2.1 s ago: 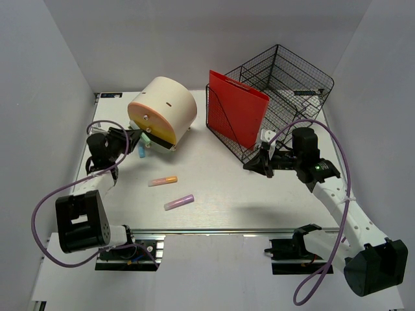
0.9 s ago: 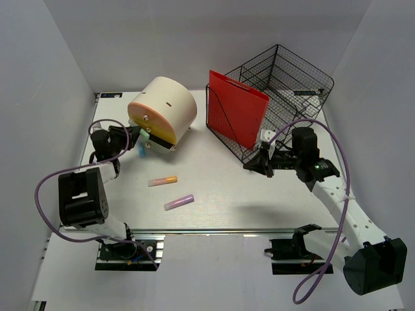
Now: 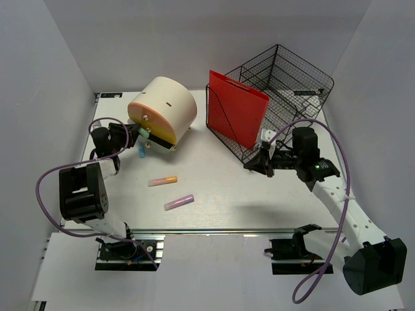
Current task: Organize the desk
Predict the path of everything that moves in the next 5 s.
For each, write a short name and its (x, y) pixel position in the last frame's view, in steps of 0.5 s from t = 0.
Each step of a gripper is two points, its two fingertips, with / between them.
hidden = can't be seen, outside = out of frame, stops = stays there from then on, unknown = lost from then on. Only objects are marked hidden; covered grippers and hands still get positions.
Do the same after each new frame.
robot's left gripper: (139, 131)/(140, 124) (140, 132)/(141, 124) (140, 133)/(141, 124) (137, 127)/(138, 125) (127, 150)/(136, 141) (134, 159)/(145, 154) (131, 158)/(141, 153) (133, 153)/(143, 149) (134, 155)/(144, 151) (135, 155)/(143, 152) (135, 156)/(140, 154)

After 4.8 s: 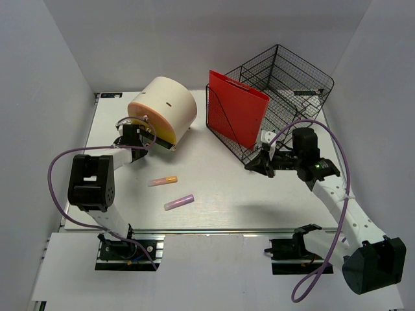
robot's left gripper: (136, 155)/(140, 153) (133, 160)/(137, 158) (140, 147)/(144, 144) (151, 140)/(152, 135) (153, 142)/(154, 137) (153, 142)/(154, 137) (154, 141)/(154, 137) (155, 142)/(155, 131) (154, 139)/(155, 130) (136, 144)/(144, 138) (105, 157)/(124, 148)
robot's right gripper: (244, 167)/(244, 167) (245, 166)/(245, 166) (245, 166)/(245, 166) (245, 166)/(245, 166) (246, 166)/(246, 166) (246, 167)/(246, 167) (246, 166)/(246, 166) (246, 167)/(246, 167) (246, 168)/(246, 167) (227, 194)/(224, 180) (196, 208)/(189, 194)

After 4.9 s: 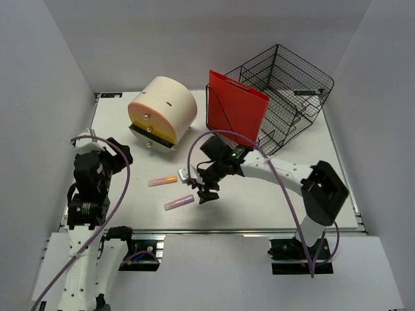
purple highlighter: (179, 202) (179, 202) (179, 202) (178, 201) (176, 185) hidden (163, 139) (161, 139) (165, 137) (167, 141) (166, 142)
robot's left gripper: (108, 155)/(127, 146) (97, 159)/(116, 149) (96, 160)/(115, 150) (95, 161)/(114, 150) (92, 162)/(111, 150) (86, 166)/(105, 153) (84, 169)/(101, 155) stops
robot's right gripper: (199, 204)/(192, 190) (185, 208)/(182, 196) (185, 202)/(183, 192) (185, 202)/(184, 197) (181, 174)/(180, 169) (176, 139)/(175, 134) (171, 141)/(168, 137) (169, 140)/(166, 137) (172, 138)/(169, 135) (175, 143)/(172, 139) (175, 145)/(168, 138)

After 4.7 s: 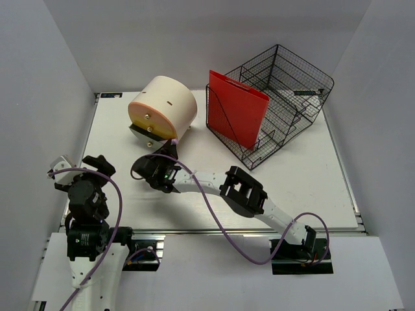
orange highlighter: hidden hidden hidden hidden (163, 181) (163, 181) (163, 181) (163, 181) (164, 180) (162, 169) (156, 148)
robot's left gripper: (82, 169)/(99, 155) (82, 170)/(99, 155) (82, 170)/(99, 155) (95, 163)/(112, 152) (151, 173)/(155, 168) (152, 188)/(158, 172) (154, 189)/(160, 174) (156, 188)/(160, 175) (164, 185)/(166, 176) (165, 181)/(166, 177) (157, 149)/(160, 145)
robot's right gripper: (174, 143)/(171, 140) (177, 147)/(166, 136) (173, 149)/(163, 136) (180, 149)/(178, 135) (210, 125)/(212, 121) (218, 167)/(221, 155) (218, 165)/(222, 153) (219, 164)/(223, 151) (221, 163)/(224, 150) stops

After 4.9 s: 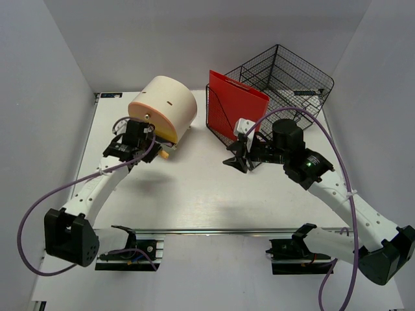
orange highlighter: (156, 148) (154, 144) (151, 140) (148, 137) (149, 136) (151, 137) stops
robot's left gripper: (157, 152)/(160, 148) (155, 143)/(158, 139) (153, 138)/(155, 134) (153, 140)/(153, 137) (152, 139)/(152, 135) (155, 140)/(155, 136) (155, 139)/(156, 135) (155, 137)/(155, 134) (155, 138)/(156, 133) stops

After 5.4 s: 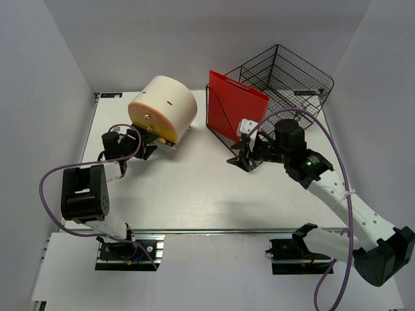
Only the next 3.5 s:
robot's left gripper: (156, 146)/(157, 136) (153, 141)/(155, 131) (149, 147)/(149, 147) (148, 145)/(148, 145) (151, 147)/(154, 142) (153, 145)/(153, 145) (139, 142)/(150, 135) (145, 144)/(159, 147)
robot's right gripper: (226, 160)/(230, 147) (226, 160)/(230, 147) (227, 160)/(230, 148) (227, 161)/(231, 149) (228, 161)/(231, 149) (228, 161)/(232, 149) (230, 161)/(236, 144) (244, 147)/(261, 131)

